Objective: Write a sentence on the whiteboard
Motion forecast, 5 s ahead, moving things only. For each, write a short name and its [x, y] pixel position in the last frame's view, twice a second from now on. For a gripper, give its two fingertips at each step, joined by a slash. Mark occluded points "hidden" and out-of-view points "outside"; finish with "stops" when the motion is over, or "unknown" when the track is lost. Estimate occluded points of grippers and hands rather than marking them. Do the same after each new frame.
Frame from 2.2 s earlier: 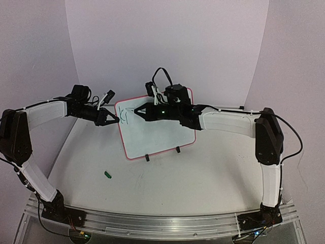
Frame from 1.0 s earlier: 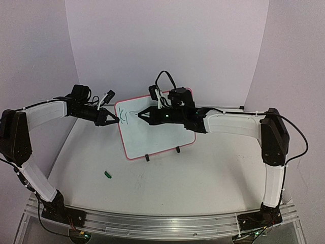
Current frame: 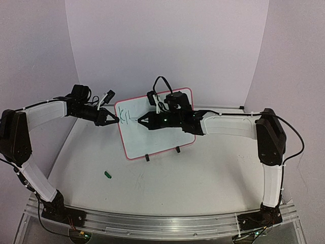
white marker with green ink: [139, 120] [139, 119] [138, 117] [138, 116] [140, 117] [142, 120] [142, 120] [145, 118] [149, 114] [147, 116] [145, 114]
right gripper: [138, 119]/[138, 121] [138, 119]/[138, 121] [137, 116]/[137, 119] [137, 116]/[137, 118] [139, 116]/[139, 119] [141, 119]/[141, 121] [141, 120]/[141, 122] [144, 117]/[144, 119] [148, 114]/[148, 116] [146, 115]/[146, 117] [144, 113]/[144, 115]

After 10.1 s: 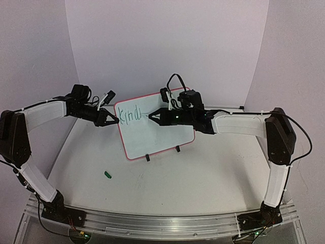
white marker with green ink: [150, 116] [150, 112] [152, 113] [153, 118] [156, 116] [158, 111] [158, 111] [158, 111] [158, 109] [157, 107] [157, 112]
right gripper: [149, 115]/[149, 117] [149, 112]/[149, 114] [151, 112]/[151, 114] [152, 117]/[152, 119] [155, 115]/[155, 117] [157, 111]/[157, 113] [157, 110]/[157, 112] [157, 110]/[157, 112] [157, 109]/[157, 111] [156, 107]/[156, 109] [156, 111]/[156, 113]

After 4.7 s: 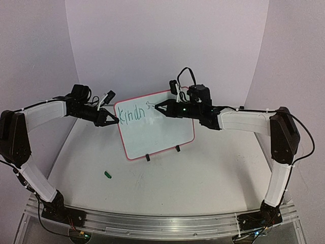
white marker with green ink: [156, 106] [157, 116] [161, 112] [162, 108] [162, 108] [162, 110] [164, 113] [162, 116] [161, 116] [163, 111] [165, 107]
right gripper: [155, 106]/[155, 108] [156, 115]/[156, 117] [160, 112]/[160, 114] [161, 108]/[161, 110] [161, 107]/[161, 109] [161, 110]/[161, 112] [163, 113]/[163, 115] [161, 116]/[161, 118] [160, 115]/[160, 117] [162, 111]/[162, 113] [164, 106]/[164, 108]

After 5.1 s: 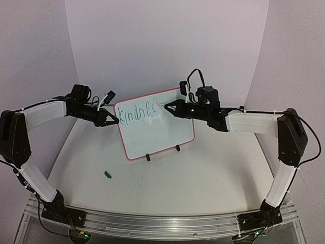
white marker with green ink: [166, 106] [165, 109] [168, 114] [168, 117] [164, 115] [167, 113] [180, 103] [177, 106] [178, 106] [179, 113] [179, 108]
right gripper: [165, 105]/[165, 107] [164, 108]/[164, 110] [167, 113]/[167, 115] [167, 116]/[167, 118] [163, 115]/[163, 117] [166, 112]/[166, 114] [179, 102]/[179, 104] [176, 106]/[176, 108] [177, 106]/[177, 108] [178, 112]/[178, 114] [178, 107]/[178, 109]

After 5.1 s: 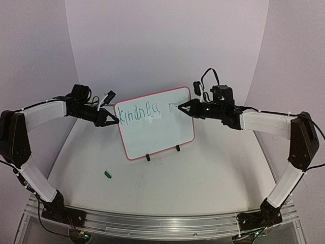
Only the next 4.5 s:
white marker with green ink: [179, 107] [178, 104] [177, 104] [179, 103] [181, 106] [181, 112] [181, 109] [181, 105] [182, 105] [183, 113]
right gripper: [178, 106]/[178, 108] [177, 103]/[177, 105] [176, 103]/[176, 105] [178, 103]/[178, 105] [180, 106]/[180, 108] [180, 111]/[180, 113] [180, 109]/[180, 111] [180, 105]/[180, 107] [181, 105]/[181, 107] [182, 112]/[182, 114]

